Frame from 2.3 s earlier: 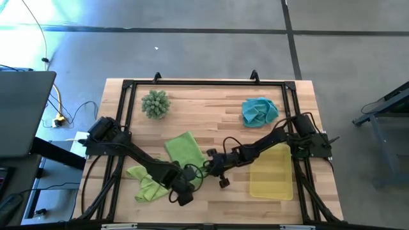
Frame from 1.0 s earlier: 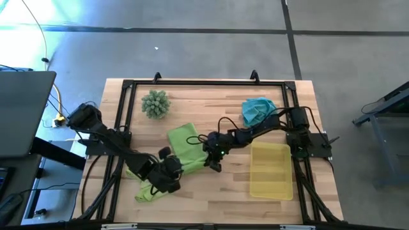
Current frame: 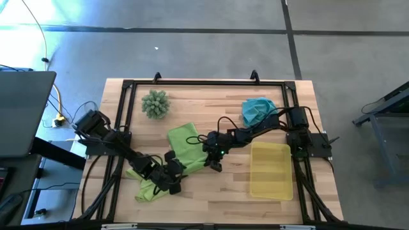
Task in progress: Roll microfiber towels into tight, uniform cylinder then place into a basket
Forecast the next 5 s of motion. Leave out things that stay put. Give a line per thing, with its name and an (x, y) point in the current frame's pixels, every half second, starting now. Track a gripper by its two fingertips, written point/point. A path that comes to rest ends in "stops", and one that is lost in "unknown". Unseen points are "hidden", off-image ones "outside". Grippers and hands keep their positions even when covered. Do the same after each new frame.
green microfiber towel: (188, 149) (188, 151) (188, 153) (189, 155) (191, 155) (194, 156) (196, 156) (197, 155) (197, 155) (197, 156) (198, 158)
robot's left gripper: (186, 168)/(188, 175) (185, 169)/(187, 172) (186, 176)/(186, 176) (188, 176)/(188, 176) (188, 176)/(188, 176) (182, 176)/(183, 180) (187, 168)/(187, 174) (195, 170)/(196, 177) (191, 172)/(192, 175) (190, 175)/(190, 175) (192, 178)/(192, 179)
robot's right gripper: (206, 165)/(206, 165) (206, 167)/(206, 165) (213, 167)/(210, 162) (211, 173)/(208, 168) (209, 170)/(206, 166) (209, 169)/(209, 168) (214, 172)/(214, 172) (214, 171)/(213, 171) (214, 171)/(213, 170) (216, 168)/(213, 163) (215, 170)/(213, 166)

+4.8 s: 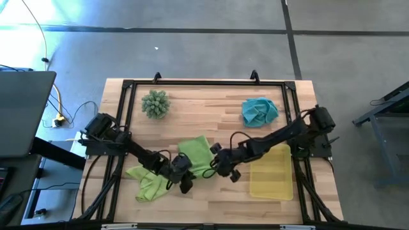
robot's left gripper: (193, 179)/(193, 179) (192, 178)/(192, 178) (193, 178)/(193, 178) (193, 178)/(193, 178) (193, 178)/(193, 178) (191, 178)/(193, 181) (186, 170)/(187, 175) (193, 171)/(194, 178) (192, 169)/(193, 174) (192, 166)/(193, 172) (191, 172)/(193, 176)
robot's right gripper: (214, 169)/(212, 166) (224, 169)/(222, 165) (221, 177)/(219, 173) (218, 176)/(214, 170) (215, 172)/(213, 166) (215, 169)/(215, 167) (216, 171)/(216, 170) (213, 165)/(213, 165) stops

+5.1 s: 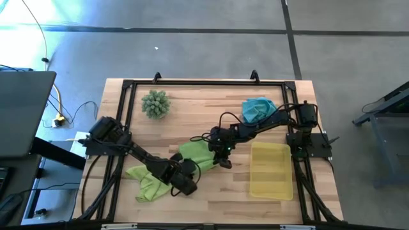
green microfiber towel: (196, 157) (197, 158) (197, 158) (197, 158) (197, 158) (197, 158) (196, 157) (198, 152) (201, 148) stops
robot's left gripper: (190, 172)/(191, 175) (191, 176)/(191, 176) (191, 175)/(191, 175) (192, 175)/(192, 175) (192, 175)/(192, 175) (191, 175)/(192, 176) (189, 174)/(190, 179) (192, 163)/(193, 169) (195, 160)/(196, 166) (194, 156)/(194, 161) (191, 159)/(192, 161)

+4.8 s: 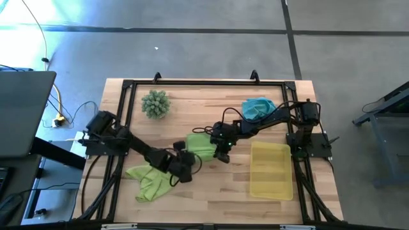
green microfiber towel: (202, 148) (203, 148) (204, 148) (204, 148) (204, 147) (204, 145) (205, 145) (206, 147) (208, 148) (210, 150) (210, 152)
robot's left gripper: (192, 157)/(193, 162) (193, 163)/(194, 163) (195, 158)/(195, 159) (195, 158)/(195, 159) (196, 158)/(196, 158) (194, 151)/(195, 154) (194, 150)/(193, 155) (200, 152)/(199, 157) (200, 151)/(200, 156) (199, 158)/(200, 162) (198, 160)/(200, 163)
robot's right gripper: (214, 157)/(214, 156) (217, 158)/(216, 153) (216, 162)/(215, 158) (216, 157)/(215, 153) (217, 158)/(215, 150) (219, 152)/(219, 150) (222, 159)/(222, 159) (222, 157)/(222, 157) (221, 157)/(221, 156) (223, 157)/(224, 153) (224, 159)/(223, 153)

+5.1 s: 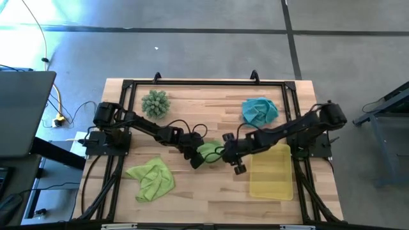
robot's left gripper: (198, 160)/(201, 163) (199, 159)/(201, 163) (197, 155)/(198, 159) (201, 158)/(200, 164) (200, 153)/(200, 158) (199, 158)/(199, 161) (199, 155)/(200, 156) (199, 155)/(200, 156) (200, 155)/(201, 157) (195, 148)/(196, 153) (202, 152)/(201, 158)

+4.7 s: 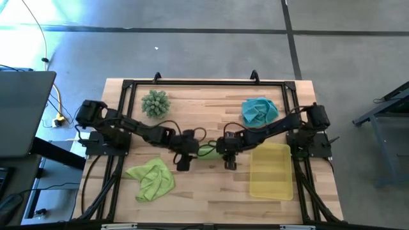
robot's right gripper: (225, 161)/(225, 155) (223, 163)/(223, 159) (224, 162)/(223, 158) (223, 160)/(222, 154) (221, 158)/(221, 152) (222, 156)/(222, 156) (222, 159)/(222, 158) (221, 159)/(221, 157) (215, 161)/(213, 154) (210, 160)/(208, 152) (212, 156)/(212, 155)

